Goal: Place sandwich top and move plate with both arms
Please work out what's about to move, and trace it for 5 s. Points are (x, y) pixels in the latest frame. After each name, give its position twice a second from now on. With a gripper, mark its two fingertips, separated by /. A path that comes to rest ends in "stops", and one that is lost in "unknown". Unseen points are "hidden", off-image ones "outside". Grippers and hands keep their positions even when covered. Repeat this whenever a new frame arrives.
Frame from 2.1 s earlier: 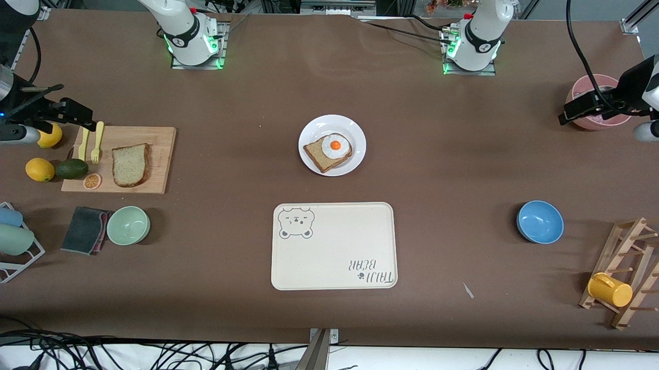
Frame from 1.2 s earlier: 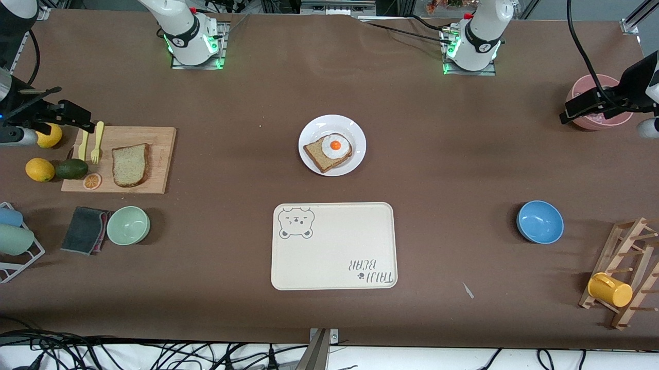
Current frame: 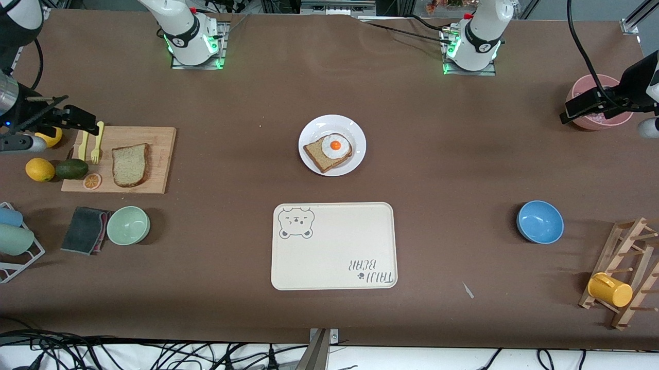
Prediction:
plain bread slice: (130, 164) (130, 164) (130, 164) (130, 164) (130, 164) (130, 164) (130, 164) (129, 165) (125, 168) (161, 169) (209, 170)
robot's right gripper: (57, 133)/(96, 132) (64, 138)/(103, 137) (72, 146)/(109, 144) (104, 163)/(139, 161) (128, 166)/(152, 165) (130, 168)/(151, 167) (135, 167)/(149, 167) (141, 167)/(143, 167) (136, 170)/(137, 170) (174, 171)/(175, 171) (240, 170)/(241, 170)

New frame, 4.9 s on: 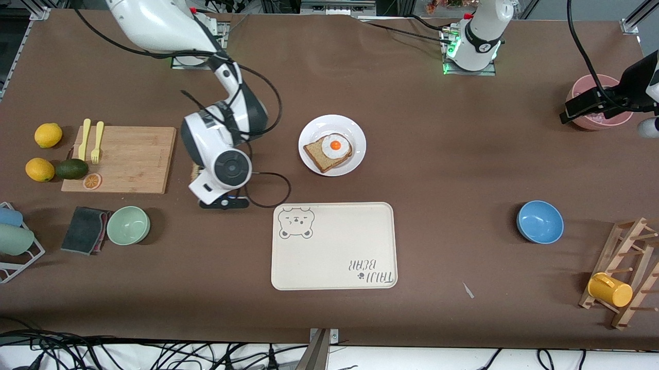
plain bread slice: (209, 170) hidden (328, 142) stops
robot's left gripper: (562, 119)/(602, 115) (562, 119)/(602, 115) (562, 119)/(602, 115) (562, 119)/(602, 115) (562, 119)/(602, 115) (562, 119)/(602, 115) (565, 119)/(604, 115) (575, 120)/(614, 114) (567, 126)/(604, 119) (548, 134)/(584, 128) (513, 145)/(540, 140)
robot's right gripper: (222, 173)/(224, 173) (280, 153)/(282, 154) (325, 136)/(326, 136) (334, 138)/(335, 138) (338, 141)/(339, 141) (328, 143)/(341, 150) (305, 153)/(332, 163) (245, 174)/(277, 179) (176, 186)/(212, 184) (120, 174)/(155, 173) (68, 149)/(104, 150)

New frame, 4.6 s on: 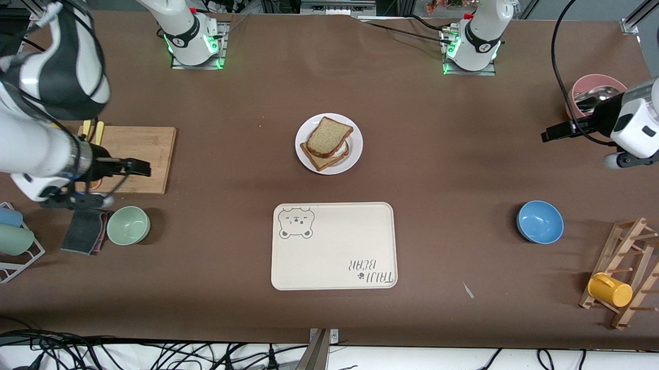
robot's left gripper: (544, 137)/(578, 131) (508, 146)/(533, 141) (476, 146)/(495, 145) (452, 141)/(467, 143) (442, 139)/(457, 142) (424, 136)/(439, 139) (403, 135)/(415, 140) (383, 141)/(395, 145) (364, 140)/(377, 144) (353, 142)/(365, 145) (350, 147)/(360, 150)
robot's right gripper: (113, 172)/(148, 172) (64, 144)/(101, 145) (53, 135)/(92, 135) stops

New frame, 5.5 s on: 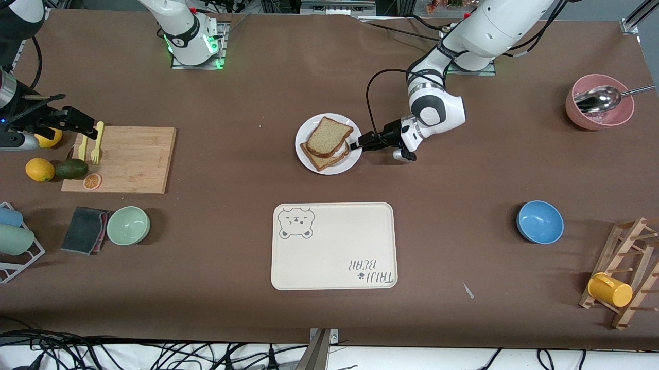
plain bread slice: (328, 137) (328, 137) (328, 137) (328, 137) (327, 138) (327, 140) (330, 146) (330, 151) (330, 165) (330, 201) (330, 223)
white plate: (328, 144) (328, 144) (328, 144) (328, 144) (327, 144) (327, 146) (330, 151) (331, 157) (331, 171) (332, 205) (332, 226)
bread slice with fried egg: (325, 151) (325, 151) (325, 151) (325, 151) (324, 152) (324, 154) (327, 161) (327, 168) (327, 182) (330, 216) (330, 238)
robot's left gripper: (351, 148)/(358, 150) (352, 148)/(357, 150) (353, 148)/(357, 149) (353, 147)/(355, 148) (353, 146)/(354, 147) (353, 147)/(354, 147) (356, 151)/(357, 152) (359, 155)/(359, 155) (358, 168)/(359, 168) (360, 200)/(361, 201) (360, 218)/(360, 218)

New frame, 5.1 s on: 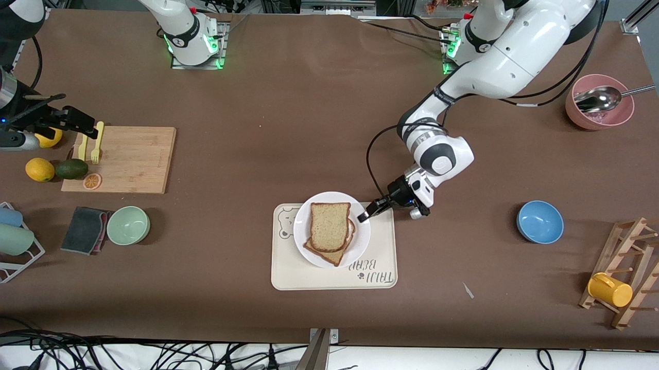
plain bread slice: (329, 226) (332, 239) (333, 246) stops
white plate: (332, 229) (334, 242) (336, 249) stops
bread slice with fried egg: (329, 242) (332, 254) (334, 260) stops
robot's left gripper: (359, 220)/(359, 220) (359, 234)/(359, 233) (362, 240)/(363, 239) (363, 243)/(368, 242) (365, 242)/(372, 240) (377, 246)/(386, 242) (383, 249)/(392, 244) (401, 240)/(414, 234) (443, 226)/(464, 220) (516, 208)/(543, 201) (554, 181)/(586, 172)

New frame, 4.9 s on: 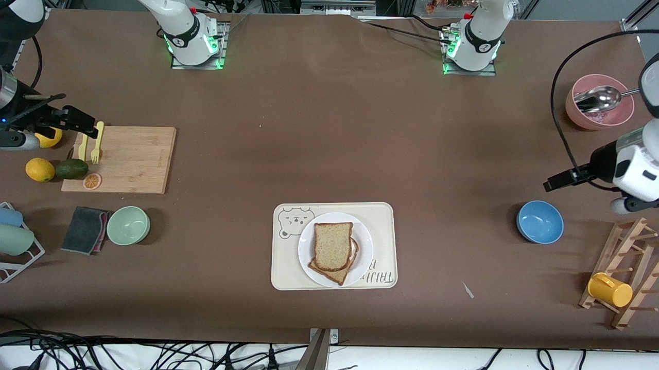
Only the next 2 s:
robot's left gripper: (545, 187)/(577, 179) (563, 171)/(597, 161) (571, 165)/(606, 156) (573, 159)/(610, 154) (572, 150)/(609, 146)

